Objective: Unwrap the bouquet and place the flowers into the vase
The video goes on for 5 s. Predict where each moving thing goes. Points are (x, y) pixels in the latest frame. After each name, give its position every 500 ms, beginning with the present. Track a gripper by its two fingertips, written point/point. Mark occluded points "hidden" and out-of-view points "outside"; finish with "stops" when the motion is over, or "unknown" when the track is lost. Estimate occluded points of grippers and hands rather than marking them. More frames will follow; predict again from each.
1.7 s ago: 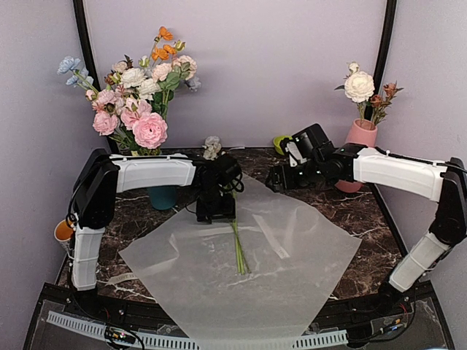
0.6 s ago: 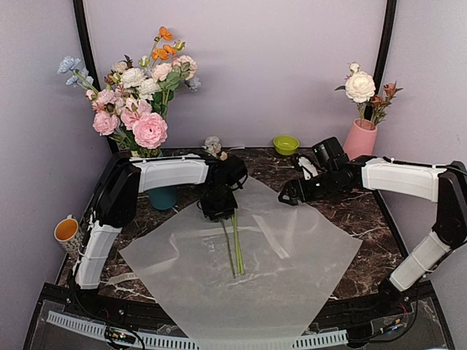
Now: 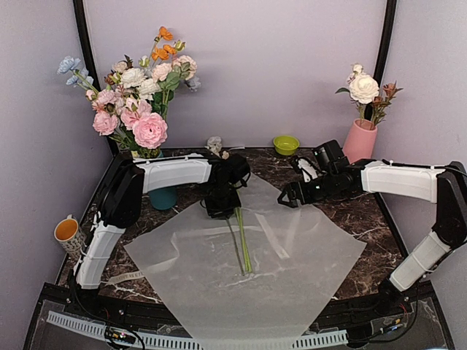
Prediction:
pink rose stem: (220, 198) (215, 179) (213, 161) (230, 145) (245, 134) (249, 131) (249, 123) (272, 80) (329, 45) (375, 42) (387, 46)
robot's left gripper: (225, 218)/(226, 217) (222, 200)/(224, 199) (218, 182)/(220, 182) (232, 170)/(233, 170) (249, 167)/(250, 167) (246, 173)/(247, 173) (240, 168)/(246, 173) (205, 151)/(224, 163) (201, 155)/(219, 168) (215, 163)/(230, 174) (217, 164)/(232, 175)
robot's right gripper: (279, 200)/(299, 197) (280, 199)/(298, 195) (282, 188)/(301, 186) (281, 159)/(293, 162) (254, 165)/(262, 165) (242, 153)/(245, 153) (241, 149)/(241, 149) (258, 94)/(259, 94) (327, 51)/(328, 51) (371, 59)/(372, 59) (384, 54)/(385, 54)

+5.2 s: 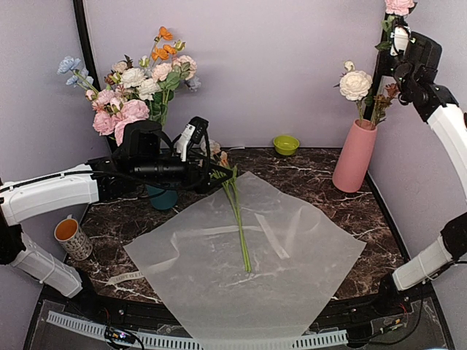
pink rose stem: (389, 47) (391, 75) (393, 102) (390, 111) stops
robot's left gripper: (216, 164)/(231, 174) (216, 165)/(231, 175) (216, 165)/(231, 175) (214, 168)/(229, 177) (212, 173)/(227, 180) (203, 181)/(220, 184) (214, 200)/(233, 199) (226, 201)/(239, 201) (234, 202)/(245, 202) (235, 206)/(243, 206) (240, 208)/(245, 207)
robot's right gripper: (385, 52)/(386, 52) (374, 70)/(386, 73) (369, 87)/(386, 91) (363, 95)/(381, 99) (352, 84)/(369, 89) (346, 85)/(364, 90) (360, 74)/(380, 80) (377, 83)/(397, 88) (378, 96)/(398, 102) (369, 101)/(389, 106) (361, 101)/(380, 103)

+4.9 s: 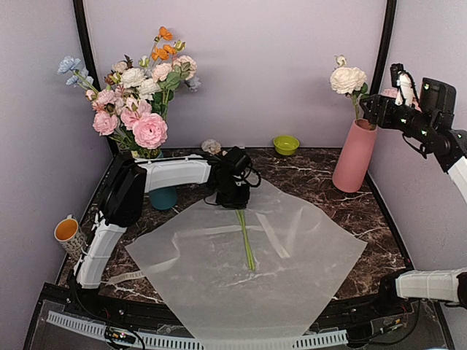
peach flower stem: (237, 197) (240, 195) (239, 193) (245, 179) (249, 175) (257, 168) (264, 160) (270, 157) (273, 158) (276, 154) (278, 147)
white flower stem: (230, 193) (233, 193) (235, 190) (242, 185) (244, 192) (244, 200) (244, 208) (244, 213) stops
robot's left gripper: (239, 207)/(245, 207) (243, 207)/(246, 206) (244, 202)/(246, 202) (249, 180)/(251, 180) (245, 189)/(246, 188) (244, 189)/(244, 188) (251, 175)/(252, 174) (260, 187)/(261, 187) (261, 189)/(262, 189) (264, 189)/(265, 189) (265, 189)/(266, 190)
robot's right gripper: (361, 101)/(380, 104) (359, 100)/(379, 103) (363, 97)/(382, 100) (366, 92)/(383, 97) (355, 103)/(367, 112) (337, 120)/(348, 128) (305, 142)/(316, 150) (274, 153)/(284, 158) (274, 156)/(283, 160) (270, 163)/(276, 166) (271, 162)/(271, 162)

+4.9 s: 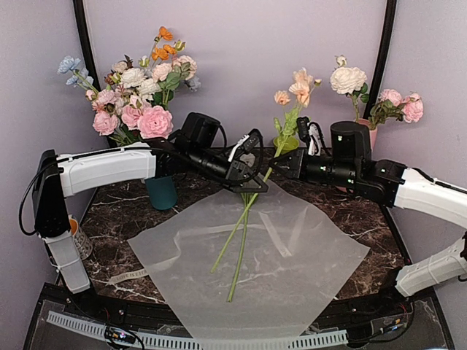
peach flower stem: (277, 150) (282, 138) (300, 101) (338, 60) (375, 37) (386, 30) (383, 40) (379, 57) (379, 79) (379, 90) (379, 91)
robot's left gripper: (265, 190)/(266, 190) (257, 184)/(270, 187) (233, 165)/(253, 173) (212, 154)/(236, 163) (213, 149)/(235, 155) (217, 155)/(236, 160) (215, 166)/(234, 171) (217, 167)/(235, 172) (219, 167)/(238, 173) (220, 173)/(239, 179) (224, 184)/(243, 189)
robot's right gripper: (271, 163)/(271, 163) (273, 159)/(274, 159) (287, 132)/(287, 132) (334, 90)/(334, 90) (378, 42)/(378, 42) (385, 38)/(385, 38) (384, 44)/(385, 44) (375, 70)/(375, 70) (365, 88)/(374, 90) (355, 98)/(377, 102) (352, 87)/(376, 92)

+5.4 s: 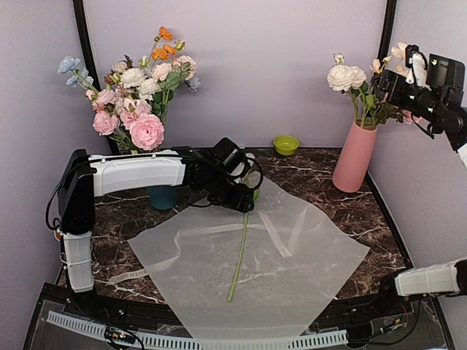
white flower stem: (244, 213) (244, 213) (244, 213) (242, 212) (243, 190) (246, 170) (251, 154) (257, 122) (260, 104) (260, 100) (286, 85)
robot's left gripper: (231, 203)/(251, 207) (235, 211)/(251, 214) (240, 211)/(252, 214) (243, 213)/(246, 213) (245, 206)/(247, 206) (248, 172)/(250, 172) (251, 165)/(253, 165) (258, 143)/(259, 143) (260, 127)/(261, 127) (260, 125)/(261, 125) (259, 123)/(261, 124)
robot's right gripper: (373, 80)/(397, 90) (374, 100)/(396, 112) (380, 102)/(402, 115) (382, 105)/(404, 117) (379, 106)/(402, 119) (369, 109)/(390, 118) (349, 129)/(361, 131) (322, 135)/(327, 132) (275, 149)/(279, 144) (252, 150)/(255, 145) (251, 141)/(251, 141)

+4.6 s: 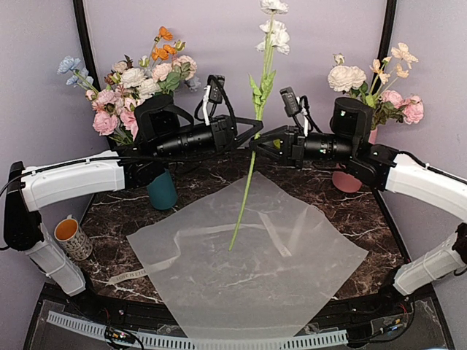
white flower stem: (260, 100) (296, 79) (331, 59) (360, 43) (381, 37) (388, 44) (389, 55) (390, 66) (390, 78) (390, 90) (390, 98)
robot's left gripper: (260, 125)/(261, 125) (254, 123)/(265, 127) (231, 144)/(246, 153) (230, 151)/(245, 161) (223, 155)/(240, 169) (226, 161)/(243, 175) (226, 163)/(243, 178) (228, 157)/(244, 173) (226, 158)/(243, 173) (225, 158)/(242, 173) (205, 157)/(229, 171)
robot's right gripper: (250, 146)/(252, 142) (253, 138)/(253, 138) (323, 83)/(324, 83) (363, 52)/(364, 52) (380, 50)/(381, 50) (385, 53)/(385, 53) (381, 80)/(382, 80) (375, 99)/(376, 99) (367, 120)/(371, 121) (363, 127)/(378, 130) (357, 141)/(378, 144)

